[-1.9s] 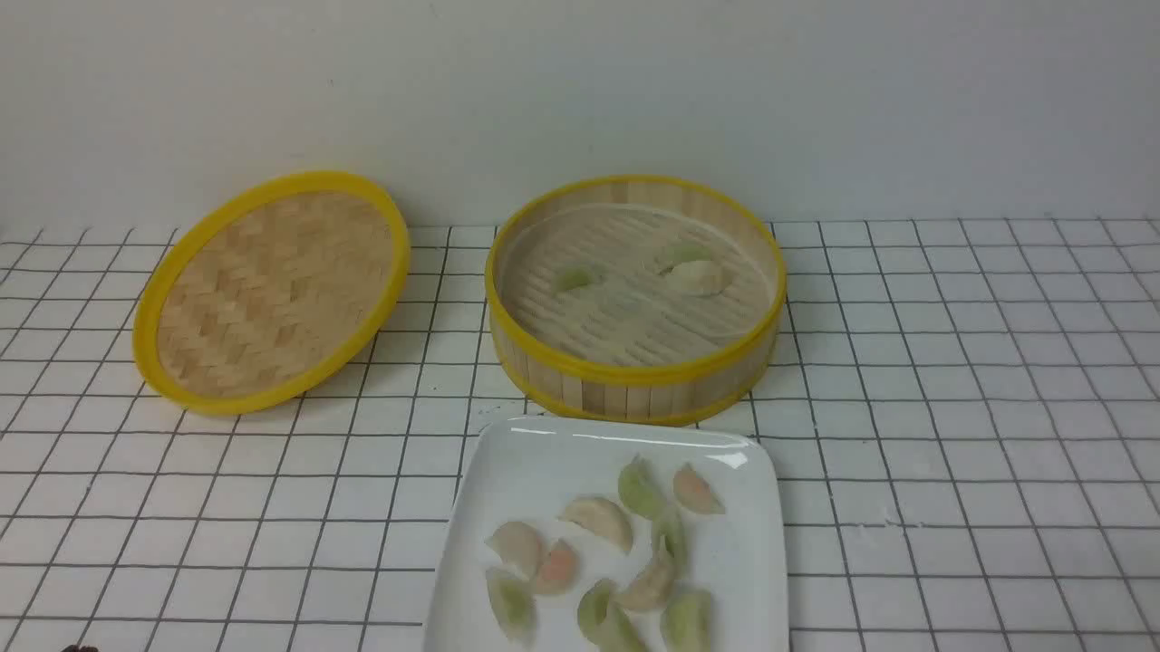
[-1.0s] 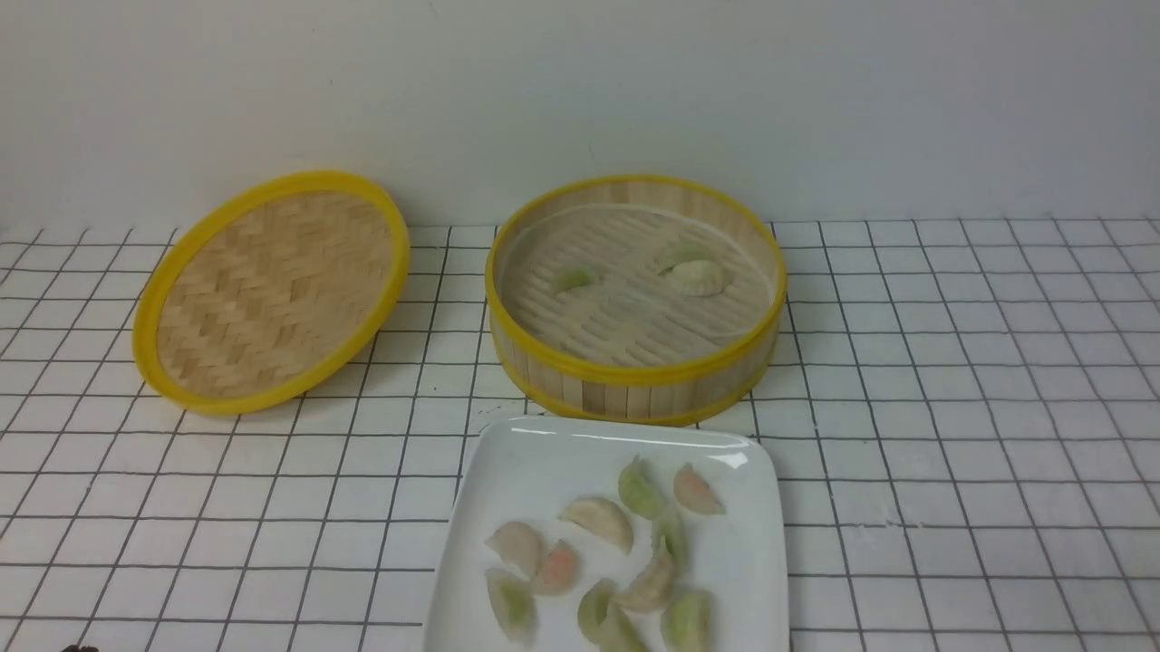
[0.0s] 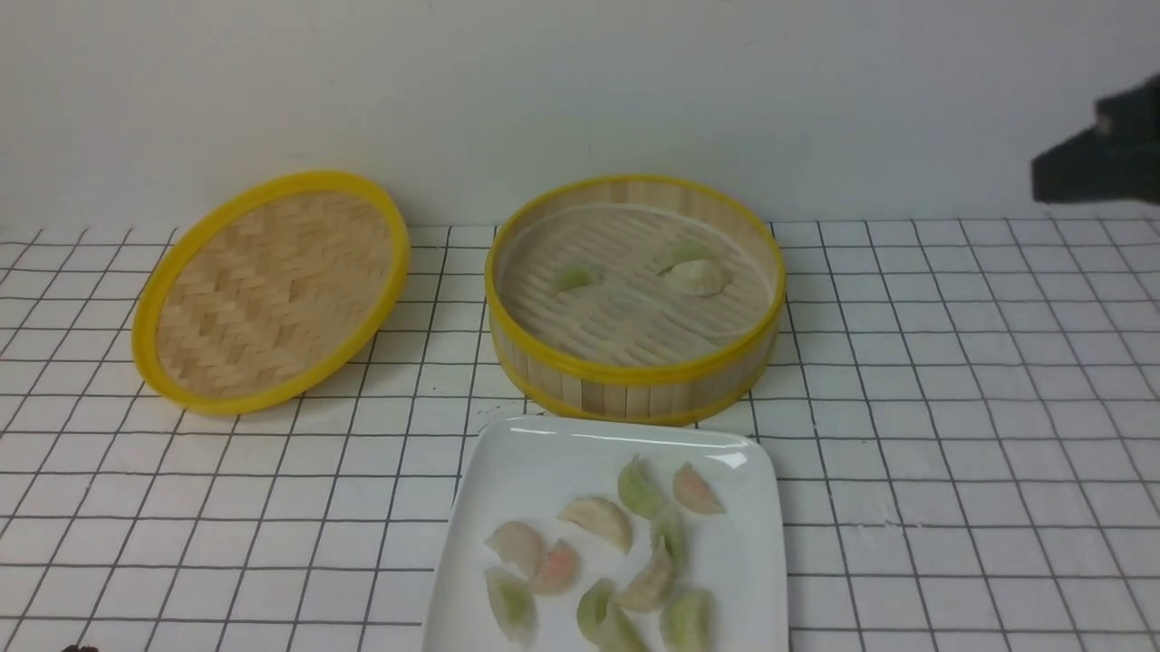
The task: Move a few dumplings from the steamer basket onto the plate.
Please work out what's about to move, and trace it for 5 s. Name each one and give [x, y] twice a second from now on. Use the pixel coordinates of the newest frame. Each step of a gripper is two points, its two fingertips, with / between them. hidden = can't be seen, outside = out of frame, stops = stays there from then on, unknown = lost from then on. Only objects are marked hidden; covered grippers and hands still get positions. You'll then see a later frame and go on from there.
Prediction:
pale green dumpling: [683, 257] [683, 257] [683, 257] [683, 257] hidden [660, 248] [660, 248] hidden hidden [669, 418] [654, 425]
robot's right gripper: [1052, 182]/[1052, 182] [772, 176]/[773, 176] [673, 242]/[718, 233] [667, 255]/[724, 242] [671, 272]/[712, 261] [682, 214]/[683, 214] [669, 196]/[685, 191] [646, 253]/[686, 234] [661, 240]/[685, 229] [691, 231]/[722, 226] [569, 456]/[600, 439]

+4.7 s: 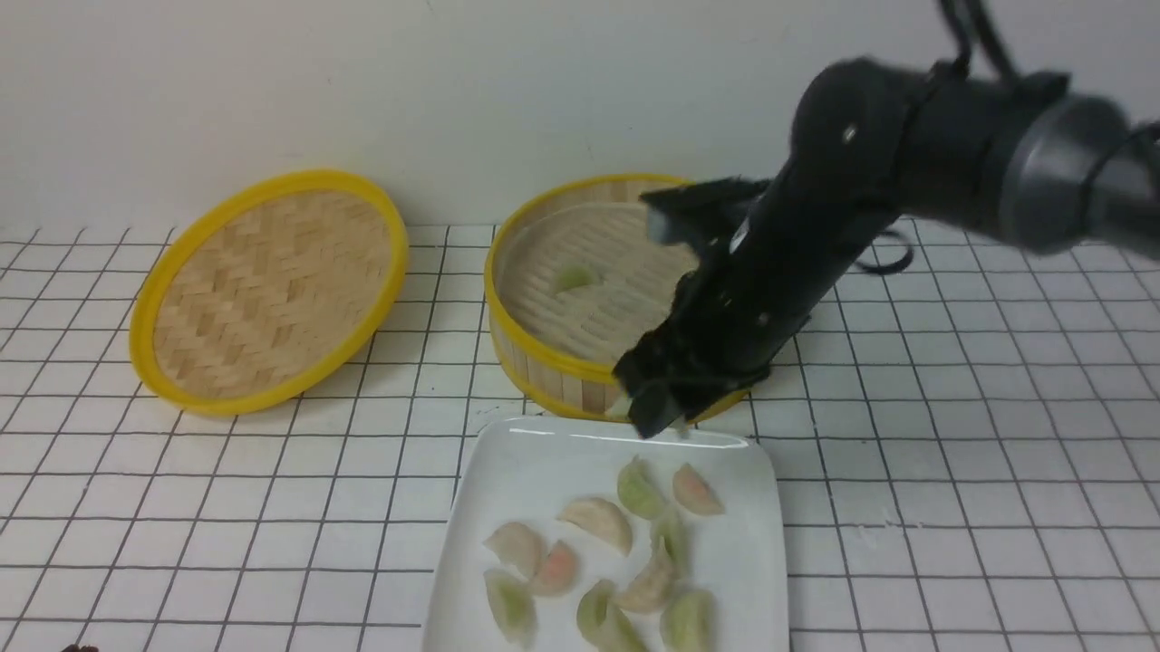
pale green dumpling: [669, 418] [642, 430] [614, 442] [593, 451] stops
white dumpling: hidden hidden hidden hidden [737, 274] [719, 349] [745, 538] [727, 569] stops
robot's right gripper: [650, 416]/[680, 405] [553, 464]/[607, 433] [671, 223]/[730, 195] [681, 285]/[730, 258] [696, 229]/[713, 222] [677, 258]/[697, 250] [702, 515]/[721, 508] [693, 524]/[747, 502] [1104, 148]/[1105, 148] outside outside

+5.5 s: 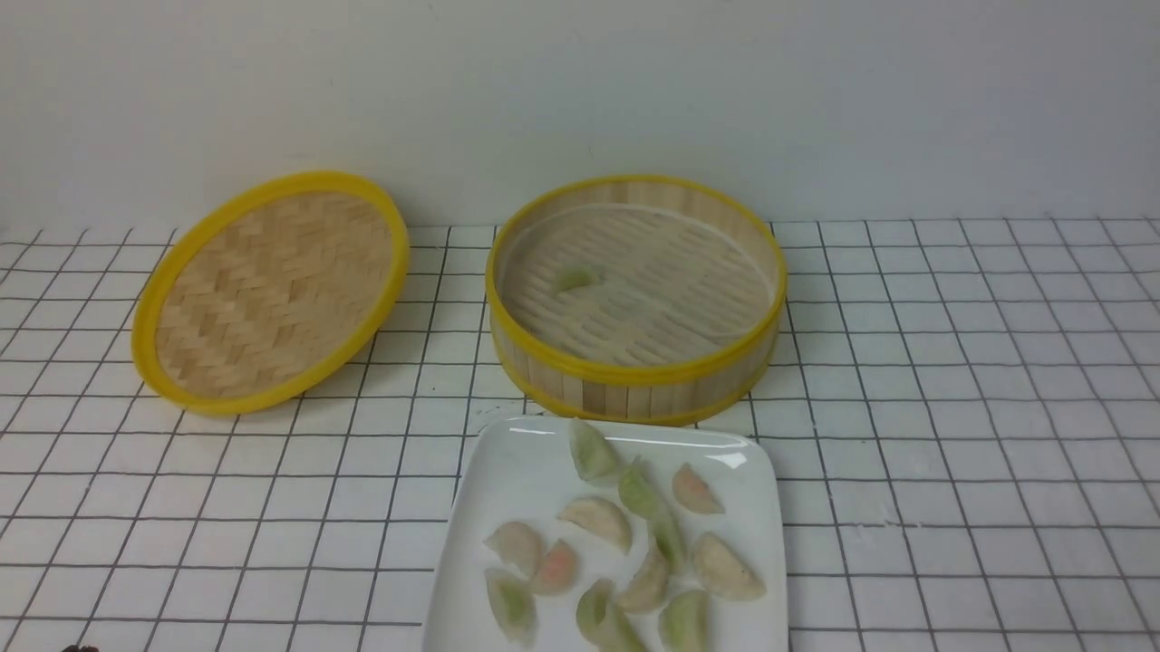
robot's left gripper: outside outside outside [82, 624]/[82, 624] outside [387, 239]/[387, 239] [560, 196]/[560, 196] [551, 246]/[580, 259] [557, 274]/[568, 279] [529, 142]/[545, 145] [501, 481]/[515, 487]

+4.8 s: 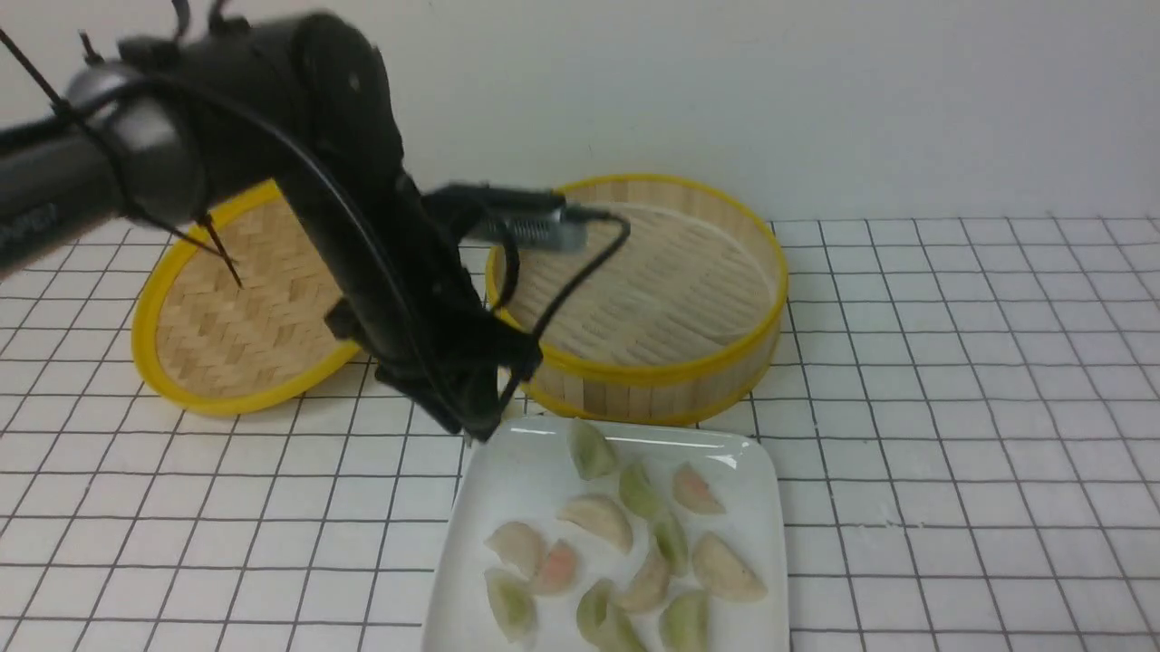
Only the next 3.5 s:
robot's left gripper: [469, 416]/[485, 420] [498, 466]/[537, 486] [471, 306]/[472, 307] [220, 204]/[220, 204] outside [53, 650]/[53, 650] outside outside

